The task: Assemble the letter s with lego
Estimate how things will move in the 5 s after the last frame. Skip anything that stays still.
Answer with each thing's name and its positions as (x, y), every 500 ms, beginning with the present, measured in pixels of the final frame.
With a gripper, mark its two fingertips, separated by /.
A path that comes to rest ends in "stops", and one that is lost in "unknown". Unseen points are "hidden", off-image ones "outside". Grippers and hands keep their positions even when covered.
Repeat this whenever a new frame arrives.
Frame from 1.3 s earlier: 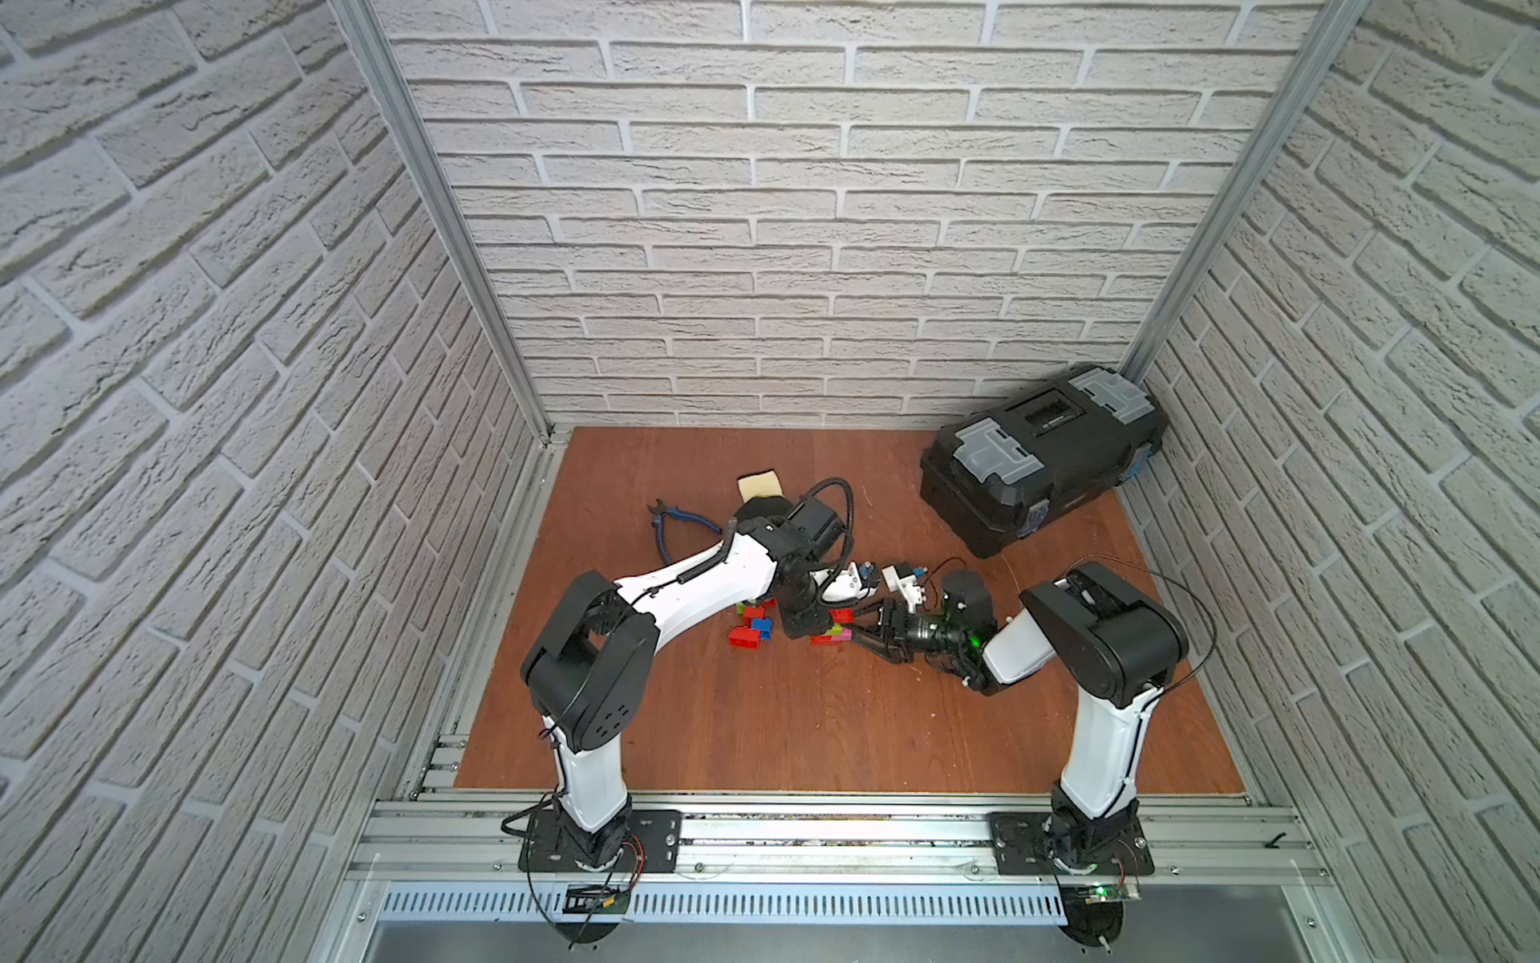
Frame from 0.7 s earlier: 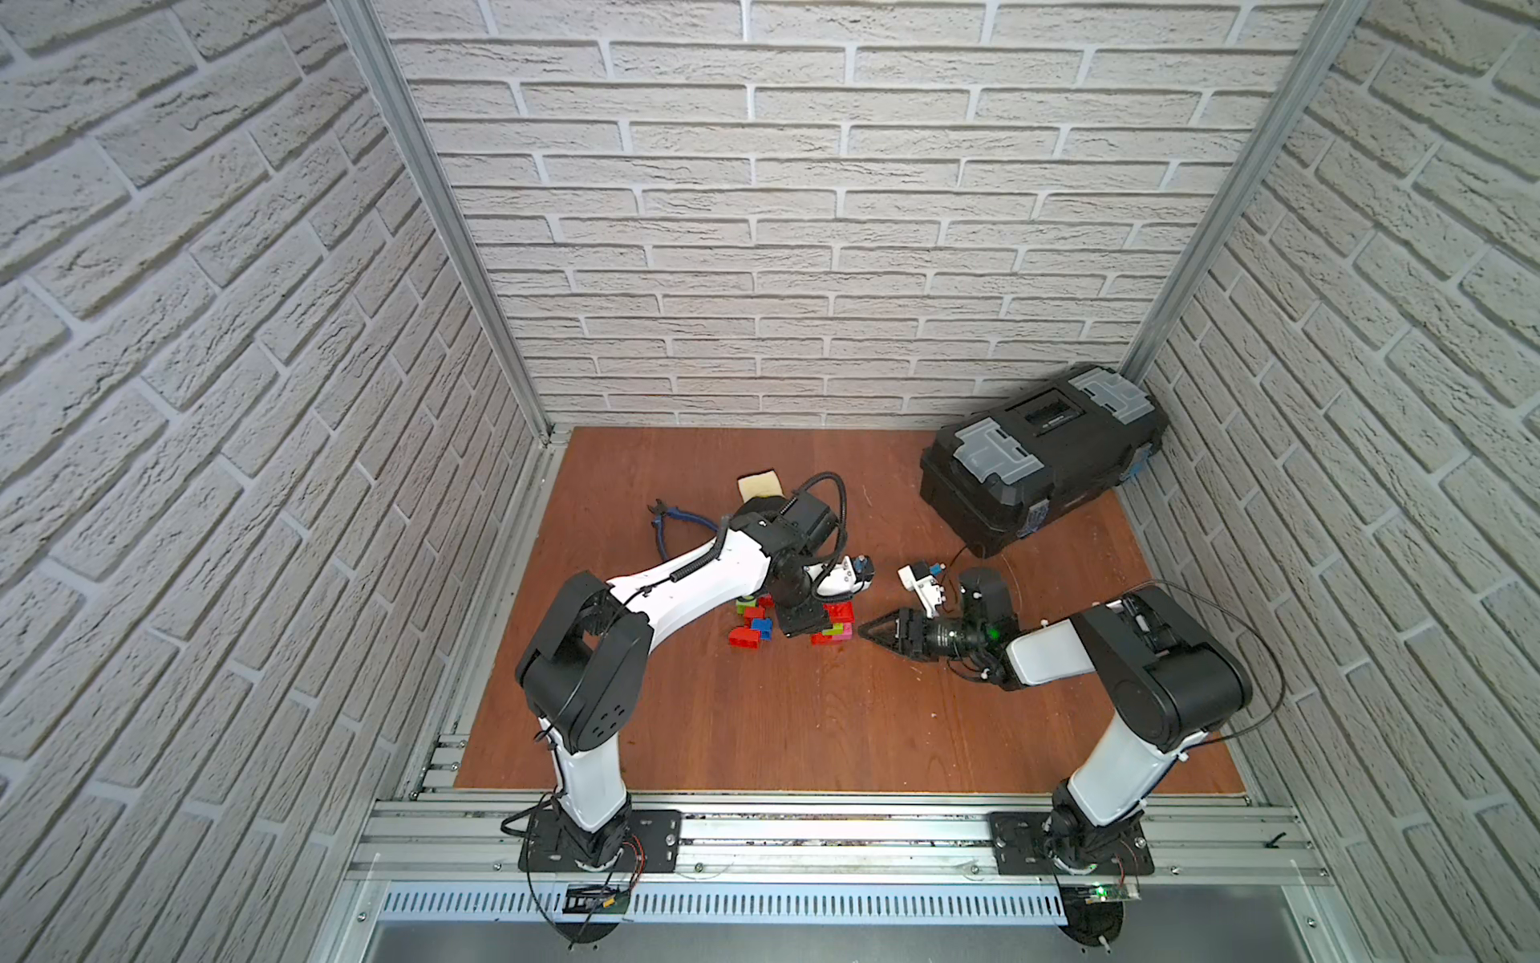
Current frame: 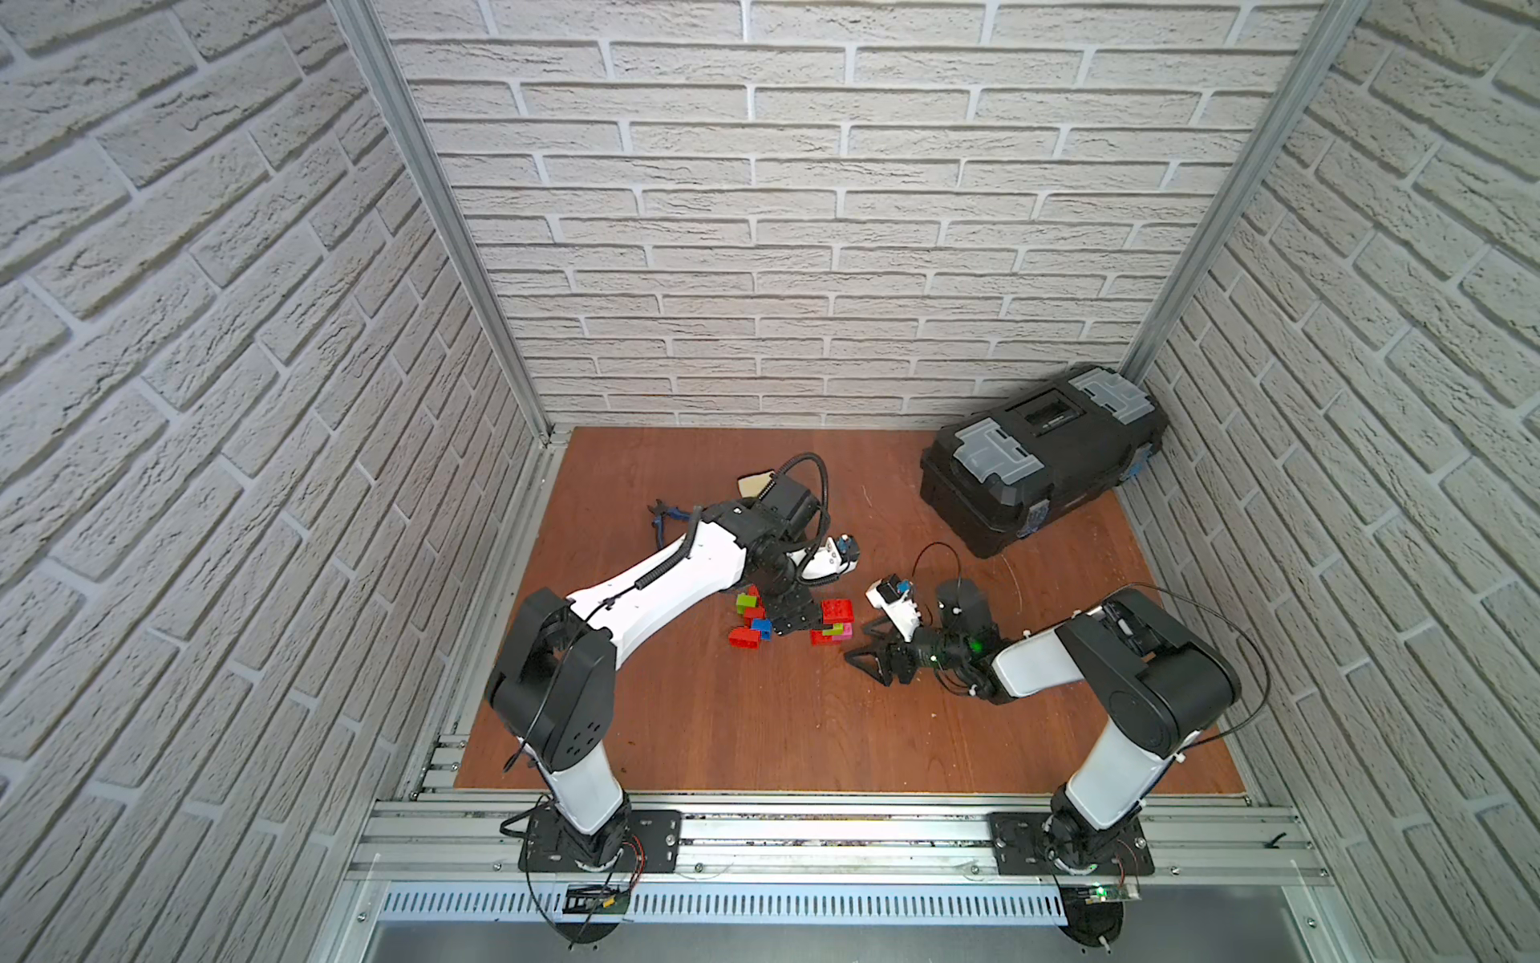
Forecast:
robot's left gripper: (791, 578)/(809, 625) (769, 561)/(796, 611) (767, 564)/(794, 615) (766, 562)/(794, 611) (767, 559)/(796, 608) (765, 560)/(795, 607) (764, 560)/(795, 607) (764, 560)/(795, 607) (764, 560)/(795, 607) (736, 559)/(776, 598) (602, 573)/(662, 574)
robot's right gripper: (844, 658)/(861, 632) (829, 643)/(841, 617) (827, 640)/(833, 622) (828, 631)/(834, 616) (833, 644)/(839, 641) (829, 637)/(836, 641) (827, 625)/(834, 632) (828, 630)/(837, 638) (832, 642)/(849, 648) (853, 632)/(876, 631) (943, 580)/(989, 573)

